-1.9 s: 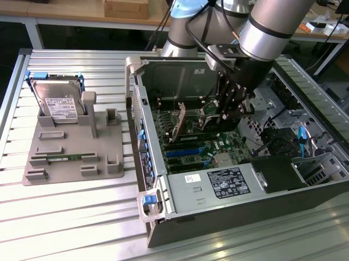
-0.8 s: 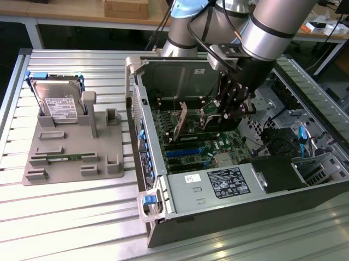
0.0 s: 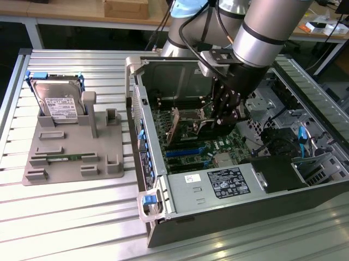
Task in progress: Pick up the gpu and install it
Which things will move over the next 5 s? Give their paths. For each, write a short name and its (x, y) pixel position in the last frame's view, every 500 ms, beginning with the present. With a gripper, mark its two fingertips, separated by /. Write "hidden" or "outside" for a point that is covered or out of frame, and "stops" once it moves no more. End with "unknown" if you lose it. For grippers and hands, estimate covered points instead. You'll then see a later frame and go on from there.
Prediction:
graphics card with metal bracket: (201, 128) (197, 130) (194, 132) (192, 135) (192, 135) (191, 135) (189, 136) (188, 137) (188, 138) (187, 141) (187, 142)
gripper: (213, 122)/(215, 127) (208, 125)/(210, 130) (205, 128)/(207, 133) (203, 129)/(206, 134) (203, 129)/(206, 135) (203, 129)/(205, 135) (200, 130)/(202, 135) (199, 130)/(201, 136) (199, 132)/(201, 138) (196, 136)/(198, 142) (196, 136)/(198, 142)

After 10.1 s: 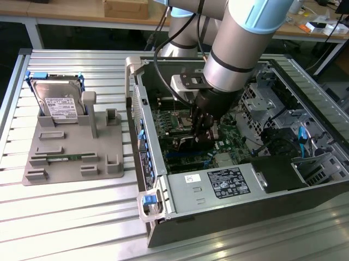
gripper: (192, 139)/(194, 144) (192, 139)/(194, 144) (192, 139)/(194, 145) (192, 136)/(195, 147) (195, 126)/(196, 130) (197, 122)/(197, 122) (196, 120)/(196, 120) (185, 128)/(185, 128) (180, 132)/(180, 132) (179, 135)/(179, 135) (178, 137)/(178, 137)

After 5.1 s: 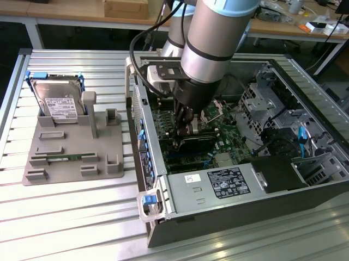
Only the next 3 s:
gripper: (177, 137)/(178, 137) (177, 139)/(177, 139) (177, 139)/(177, 139) (183, 137)/(183, 137) (184, 139)/(184, 139) (184, 139)/(184, 139) (187, 131)/(187, 131)

